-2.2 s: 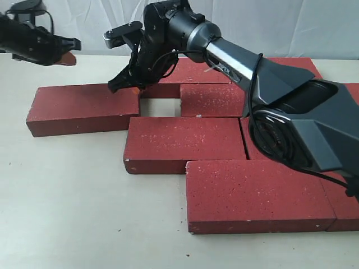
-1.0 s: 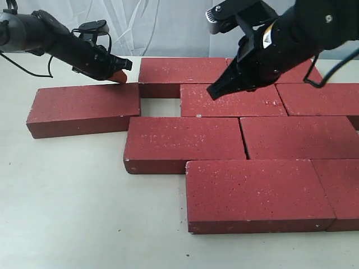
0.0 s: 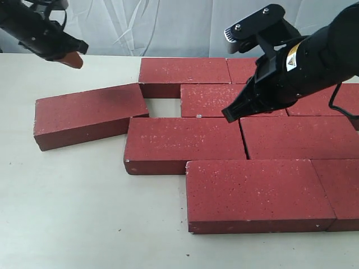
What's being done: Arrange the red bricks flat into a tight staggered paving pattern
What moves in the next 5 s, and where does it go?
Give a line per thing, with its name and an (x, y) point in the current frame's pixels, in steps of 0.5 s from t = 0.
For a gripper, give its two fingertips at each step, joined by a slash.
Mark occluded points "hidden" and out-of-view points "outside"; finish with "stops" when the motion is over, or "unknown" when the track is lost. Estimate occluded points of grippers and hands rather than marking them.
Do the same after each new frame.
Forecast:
robot's left gripper: (85, 67)/(85, 67) (69, 148)/(69, 148) (55, 144)/(55, 144) (51, 137)/(52, 137) (33, 130)/(33, 130) (80, 72)/(80, 72) (132, 78)/(132, 78) (142, 84)/(142, 84) (141, 81)/(141, 81) (56, 66)/(56, 66) (8, 111)/(8, 111)
robot's right gripper: (246, 102)/(247, 102) (244, 105)/(244, 105) (242, 103)/(242, 103) (242, 102)/(242, 102) (242, 102)/(242, 102) (239, 101)/(239, 101) stops

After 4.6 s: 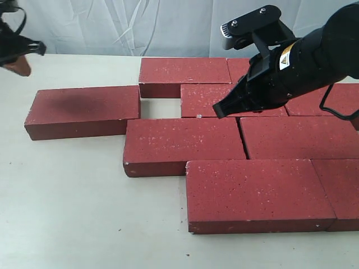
red brick: (86, 112) (86, 112) (86, 112) (108, 109) (131, 108) stops
robot's left gripper: (34, 74)/(34, 74) (10, 113)/(10, 113) (32, 117)/(32, 117) (59, 117)/(59, 117) (83, 113)/(84, 113) (59, 106)/(59, 106) (24, 68)/(25, 68) outside outside outside outside
robot's right gripper: (237, 101)/(237, 101) (237, 101)/(237, 101) (237, 101)/(237, 101) (237, 101)/(237, 101) (237, 101)/(237, 101) (238, 102)/(238, 102) (327, 83)/(328, 83) outside outside outside outside

